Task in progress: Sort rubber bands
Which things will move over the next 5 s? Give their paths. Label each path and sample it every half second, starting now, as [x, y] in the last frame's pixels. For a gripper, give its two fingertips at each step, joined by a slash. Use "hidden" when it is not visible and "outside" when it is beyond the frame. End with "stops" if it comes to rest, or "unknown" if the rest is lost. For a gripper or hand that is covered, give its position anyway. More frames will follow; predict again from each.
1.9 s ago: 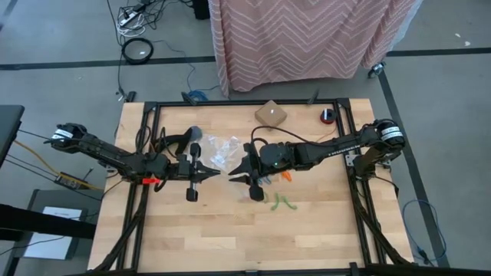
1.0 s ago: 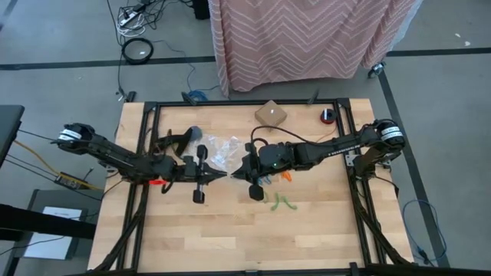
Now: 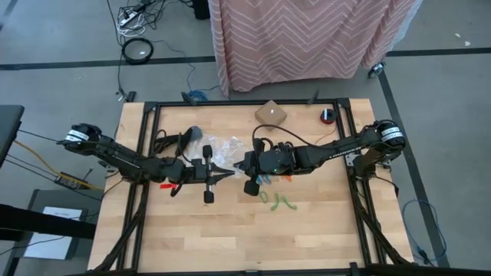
clear plastic zip bag: [242, 173] [245, 170] [248, 167] [250, 166] [250, 168] stops
robot's left gripper: [234, 172]/[235, 172] [234, 170]/[235, 177] [230, 156]/[232, 164] [228, 162]/[229, 168] [239, 164]/[237, 170] [241, 161]/[239, 165] [242, 160]/[240, 165] [242, 162]/[240, 166] [242, 164]/[240, 169] stops
robot's right gripper: [234, 166]/[234, 166] [238, 161]/[238, 161] [243, 157]/[243, 157] [244, 158]/[244, 158] [243, 161]/[243, 161] stops

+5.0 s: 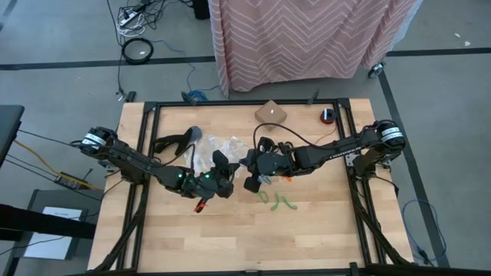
robot's left gripper: [239, 165]/[239, 165] [234, 177]/[234, 177] [238, 188]/[238, 188] [239, 172]/[238, 174] [239, 162]/[238, 167] [241, 165]/[239, 171] [240, 161]/[240, 163] [239, 170]/[239, 170] [238, 183]/[238, 183] stops

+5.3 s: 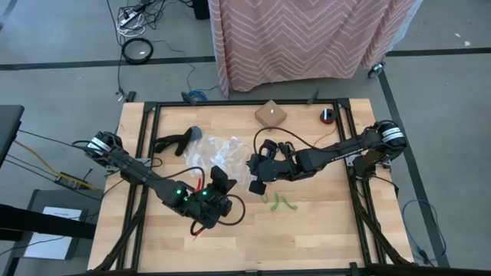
clear plastic zip bag: [245, 176] [246, 176] [246, 176] [247, 178] [248, 183] [249, 186] [250, 188] [250, 190] [248, 192] stops
robot's left gripper: [236, 181]/[236, 181] [236, 185]/[236, 185] [236, 185]/[236, 185] [236, 182]/[236, 182] [236, 179]/[236, 179] [242, 176]/[242, 176] [244, 179]/[244, 179] [252, 177]/[252, 177] [252, 179]/[252, 179] [245, 182]/[245, 182] [242, 182]/[242, 182]
robot's right gripper: [247, 163]/[247, 163] [252, 159]/[252, 159] [253, 159]/[253, 159] [248, 163]/[248, 161] [248, 169]/[249, 167] [245, 179]/[245, 179] [249, 176]/[249, 176] [248, 188]/[248, 188] [243, 184]/[243, 184] [245, 180]/[245, 180] [250, 176]/[250, 176]

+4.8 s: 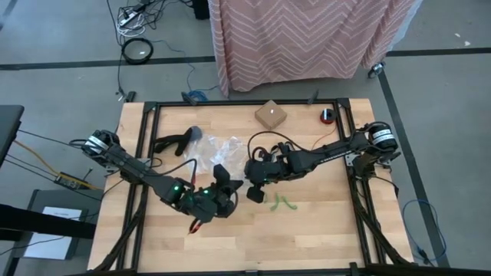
clear plastic zip bag: [245, 189] [245, 197] [247, 198] [246, 198] [247, 199] [247, 199] [247, 199] [248, 199] [245, 196] [247, 178] [248, 172]
robot's left gripper: [242, 182]/[242, 183] [241, 182]/[241, 182] [233, 185]/[233, 185] [234, 190]/[233, 190] [233, 190]/[233, 190] [233, 190]/[233, 190] [233, 190]/[233, 190] [233, 190]/[233, 190] [236, 178]/[236, 178] [234, 159]/[234, 160] [237, 160]/[237, 164]
robot's right gripper: [246, 177]/[246, 177] [249, 174]/[249, 174] [263, 171]/[263, 171] [260, 181]/[262, 175] [258, 179]/[261, 173] [256, 182]/[259, 175] [255, 180]/[257, 174] [255, 181]/[255, 180] [252, 176]/[252, 176] [259, 169]/[259, 169] [258, 162]/[258, 162]

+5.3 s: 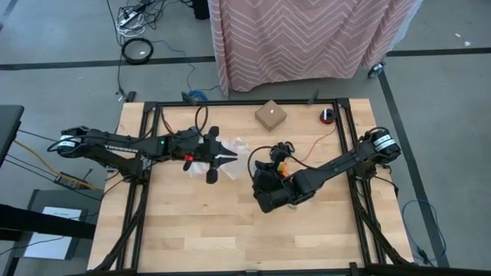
robot's left gripper: [238, 155]/[238, 159] [238, 156]/[238, 160] [237, 152]/[237, 156] [237, 155]/[237, 159] [237, 158]/[237, 159] [237, 155]/[237, 155] [238, 157]/[238, 157] [239, 164]/[239, 164] [232, 161]/[232, 161] stops
robot's right gripper: [256, 162]/[256, 162] [251, 159]/[251, 159] [251, 161]/[251, 161] [251, 161]/[251, 161] [250, 161]/[250, 161] [247, 170]/[248, 168] [260, 163]/[263, 159] [273, 158]/[273, 158] [265, 160]/[265, 160] [251, 155]/[251, 155] [250, 160]/[250, 160]

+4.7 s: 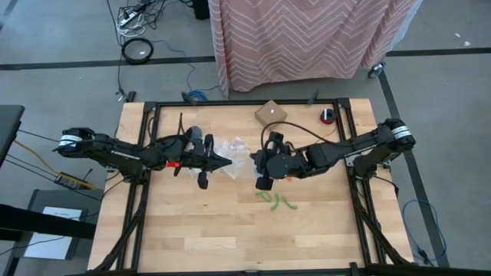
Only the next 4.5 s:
clear plastic zip bag: [249, 167] [249, 168] [248, 169] [247, 171] [246, 160] [245, 160] [245, 160] [244, 160] [242, 158] [241, 157]
robot's left gripper: [232, 163]/[232, 163] [232, 162]/[232, 162] [232, 160]/[232, 160] [232, 159]/[232, 159] [232, 158]/[232, 158] [231, 155]/[231, 155] [231, 155]/[231, 155] [231, 151]/[231, 151] stops
robot's right gripper: [251, 156]/[251, 156] [250, 162]/[250, 162] [249, 169]/[249, 169] [246, 171]/[246, 171] [252, 154]/[252, 154] [252, 156]/[252, 156] [248, 157]/[248, 157] [249, 154]/[249, 154] [254, 150]/[254, 150] [248, 150]/[248, 150]

